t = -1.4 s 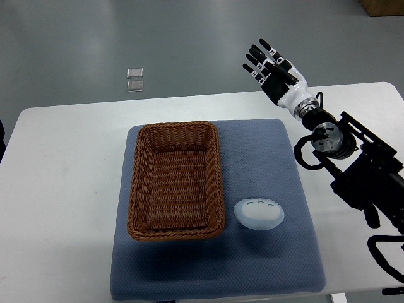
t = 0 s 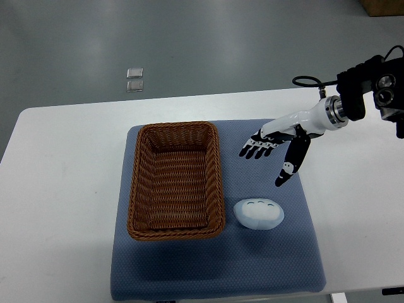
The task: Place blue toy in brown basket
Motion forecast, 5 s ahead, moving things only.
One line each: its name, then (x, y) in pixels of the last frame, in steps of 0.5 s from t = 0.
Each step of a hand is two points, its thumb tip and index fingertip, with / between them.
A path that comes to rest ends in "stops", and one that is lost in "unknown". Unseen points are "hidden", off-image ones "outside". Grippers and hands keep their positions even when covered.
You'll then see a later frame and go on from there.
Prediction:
light blue plush toy: (259, 214) (259, 214) (259, 214) (259, 214) (258, 197) (256, 167) (215, 148) (175, 162) (168, 175) stops
black and white robot hand: (278, 184)/(241, 155) (275, 206)/(240, 177) (273, 219)/(239, 189) (270, 224)/(241, 195) (267, 206)/(242, 179) (261, 171)/(245, 150) (218, 151)/(206, 132) (176, 164)/(166, 145) (171, 183)/(157, 163) (176, 165)/(157, 137) (179, 148)/(157, 114)

